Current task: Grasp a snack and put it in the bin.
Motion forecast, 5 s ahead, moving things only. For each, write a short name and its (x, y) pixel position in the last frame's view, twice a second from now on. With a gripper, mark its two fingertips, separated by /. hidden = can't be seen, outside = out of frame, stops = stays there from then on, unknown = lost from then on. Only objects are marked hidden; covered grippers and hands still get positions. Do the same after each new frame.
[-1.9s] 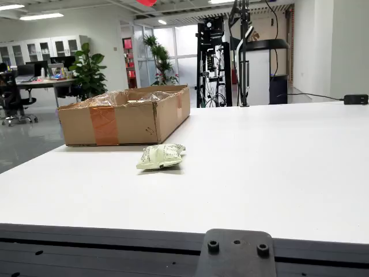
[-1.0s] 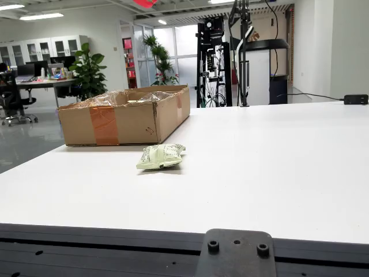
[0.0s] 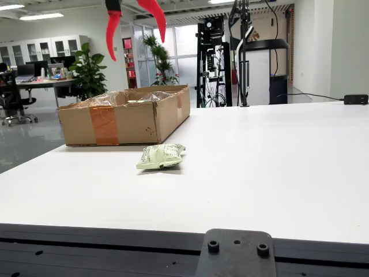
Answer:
pale green snack packet: (161, 157) (161, 157) (161, 157) (161, 157) (161, 157) (161, 157) (163, 154) (165, 150) (167, 146) (166, 96) (152, 41)
red two-finger gripper: (115, 61)/(163, 43) (123, 94)/(173, 81) (130, 121)/(180, 110) (138, 138)/(184, 127) (138, 146)/(184, 137) (139, 155)/(184, 146) (141, 156)/(183, 147) (145, 152)/(182, 142) (148, 148)/(181, 137) (146, 100)/(175, 86) (138, 50)/(159, 30)

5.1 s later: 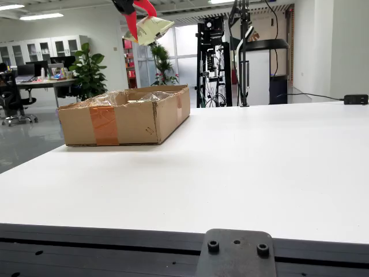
pale green snack packet: (148, 31) (141, 41) (146, 101) (140, 106) stops
red two-finger gripper: (137, 40)/(156, 20) (134, 40)/(146, 19) (128, 46)/(146, 29) (131, 48)/(151, 33) outside outside outside outside outside outside outside

